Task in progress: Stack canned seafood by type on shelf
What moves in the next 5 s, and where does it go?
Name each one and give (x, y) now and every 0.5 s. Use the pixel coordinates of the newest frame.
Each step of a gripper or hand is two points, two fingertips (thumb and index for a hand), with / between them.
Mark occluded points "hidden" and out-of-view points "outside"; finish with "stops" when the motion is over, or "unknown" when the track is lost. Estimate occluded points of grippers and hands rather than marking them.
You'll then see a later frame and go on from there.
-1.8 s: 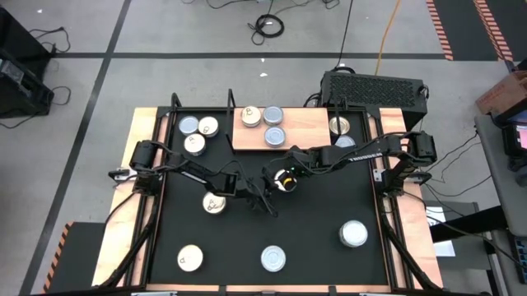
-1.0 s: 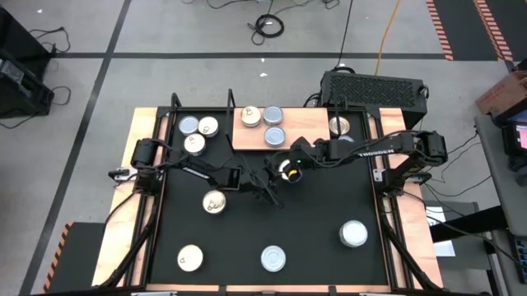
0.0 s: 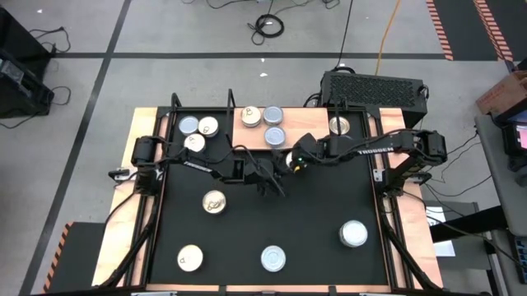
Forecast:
gold-lid seafood can: (296, 161) (297, 161) (297, 160) (298, 160) (298, 158) (301, 154) (303, 134) (304, 120) stops
left gripper: (287, 186)/(284, 158) (291, 178)/(288, 154) (296, 172)/(292, 151) (298, 170)/(294, 149) (298, 169)/(295, 147) (300, 164)/(296, 143) (304, 144)/(299, 123) (307, 130)/(301, 109) (305, 126)/(299, 106) (306, 128)/(299, 103) (303, 126)/(296, 100)
right gripper: (290, 152)/(295, 172) (291, 151)/(295, 171) (297, 149)/(298, 174) (306, 155)/(306, 181) (315, 165)/(317, 189) (322, 173)/(325, 195) stops

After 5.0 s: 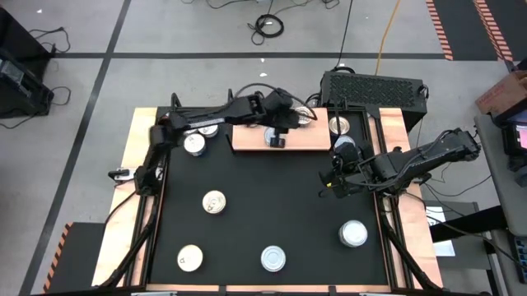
gold pull-tab can: (214, 202) (214, 202) (214, 202) (214, 202) (214, 204) (213, 209) (213, 214) (222, 217) (253, 199) (269, 148) (276, 123)
left gripper: (303, 126)/(296, 100) (237, 148)/(239, 124) (206, 177)/(216, 160) (204, 189)/(222, 176) (202, 198)/(225, 190) (202, 204)/(224, 198) (201, 210)/(223, 206) (210, 215)/(232, 210) (241, 202)/(259, 189) (260, 155)/(272, 137) (268, 132)/(278, 113)
right gripper: (321, 173)/(325, 194) (307, 187)/(311, 210) (294, 189)/(300, 213) stops

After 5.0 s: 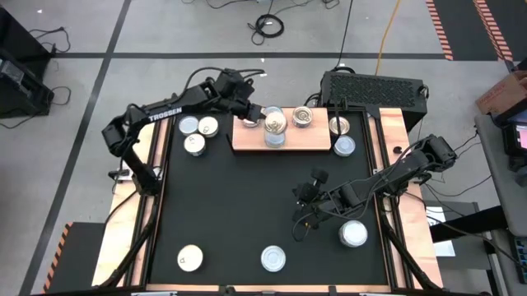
gold pull-tab can: (276, 123) (270, 122) (257, 113) (259, 107) (255, 101) (254, 102) (252, 102) (250, 103) (249, 110) (249, 115) (249, 115)
left gripper: (268, 132)/(278, 113) (263, 129)/(273, 111) (249, 121)/(260, 104) (250, 114)/(262, 97) (247, 108)/(259, 91) (245, 107)/(258, 92) (243, 106)/(257, 93) (241, 105)/(256, 94) (239, 111)/(256, 102) (238, 115)/(257, 106) (235, 106)/(255, 97)
right gripper: (292, 190)/(299, 216) (294, 190)/(300, 216) (294, 190)/(300, 216) (294, 190)/(300, 216) (294, 189)/(300, 215) (293, 186)/(298, 212) (293, 183)/(296, 209) (292, 180)/(295, 206) stops
human hand: outside outside outside outside outside outside outside (208, 268)/(196, 255) (211, 275)/(200, 264) (215, 281)/(204, 271) (216, 283)/(205, 273)

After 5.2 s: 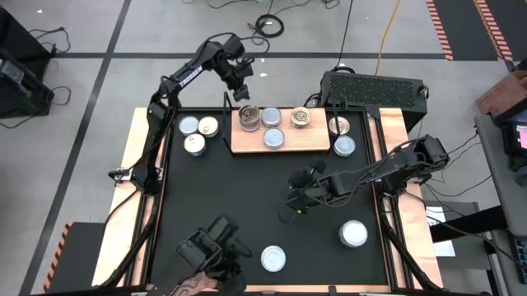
left gripper: (234, 100)/(254, 91) (232, 95)/(251, 86) (217, 118)/(234, 107) (201, 142)/(216, 128) (188, 159)/(203, 146) (187, 154)/(205, 146) (186, 149)/(208, 146) (185, 144)/(209, 145) (185, 141)/(208, 142) stops
right gripper: (289, 180)/(291, 205) (297, 183)/(300, 207) (299, 191)/(306, 218) (301, 199)/(312, 228) (302, 206)/(317, 237) stops

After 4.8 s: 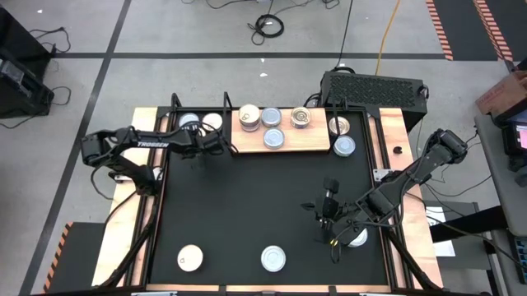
gold-lid seafood can: (198, 138) (201, 151) (212, 171) (245, 181) (281, 158) (289, 140) (297, 122) (301, 111) stops
left gripper: (187, 136)/(208, 138) (190, 148)/(212, 151) (203, 164)/(221, 174) (238, 172)/(253, 187) (277, 148)/(287, 167) (284, 130)/(295, 149) (292, 112)/(303, 131) (296, 101)/(307, 120) (296, 101)/(307, 122) (298, 99)/(311, 122) (291, 97)/(304, 119)
right gripper: (301, 206)/(317, 238) (301, 206)/(317, 238) (301, 206)/(317, 238) (303, 205)/(318, 237) (314, 202)/(323, 232) (317, 196)/(324, 227) (320, 190)/(325, 222) stops

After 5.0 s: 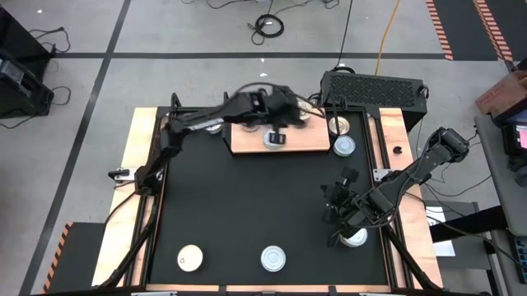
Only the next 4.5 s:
left gripper: (291, 97)/(304, 119) (248, 112)/(250, 134) (227, 136)/(226, 156) (236, 173)/(236, 177) stops
right gripper: (322, 187)/(325, 219) (310, 195)/(320, 228) (306, 201)/(320, 234) (293, 173)/(296, 202) (278, 133)/(280, 157) (268, 110)/(269, 130) (268, 110)/(269, 130) (269, 115)/(271, 137) (270, 126)/(273, 149) (272, 128)/(274, 150)

